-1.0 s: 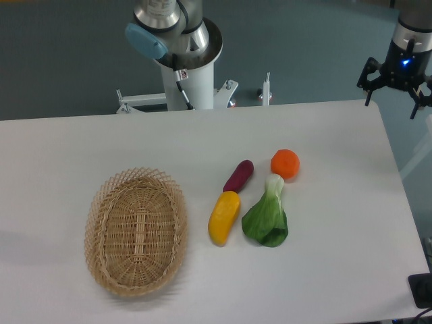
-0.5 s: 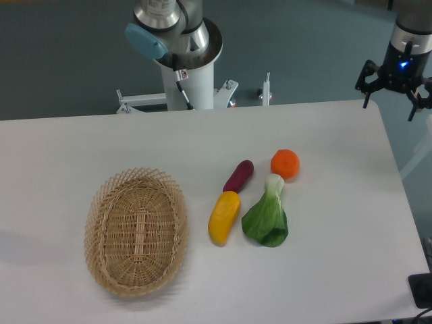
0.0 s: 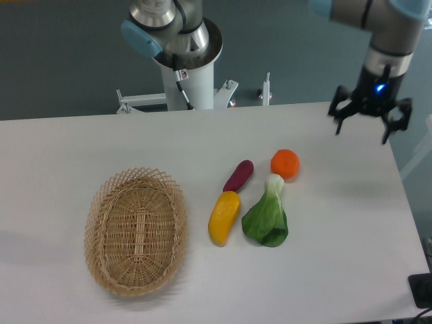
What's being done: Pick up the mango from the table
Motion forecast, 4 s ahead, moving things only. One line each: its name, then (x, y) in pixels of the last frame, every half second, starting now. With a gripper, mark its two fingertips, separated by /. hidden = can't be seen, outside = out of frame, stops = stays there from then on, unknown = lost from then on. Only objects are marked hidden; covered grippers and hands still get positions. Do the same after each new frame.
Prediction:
yellow mango: (223, 218) (223, 218) (223, 218) (223, 218) (223, 218) (226, 218) (244, 222) (298, 195) (312, 186)
gripper: (383, 139)/(341, 130) (313, 184)/(273, 177) (274, 201)/(238, 192) (253, 211)/(219, 200) (243, 211)/(210, 200) (236, 213)/(216, 206) (257, 216)/(237, 211) (310, 190)/(288, 184) (326, 179)/(305, 173)

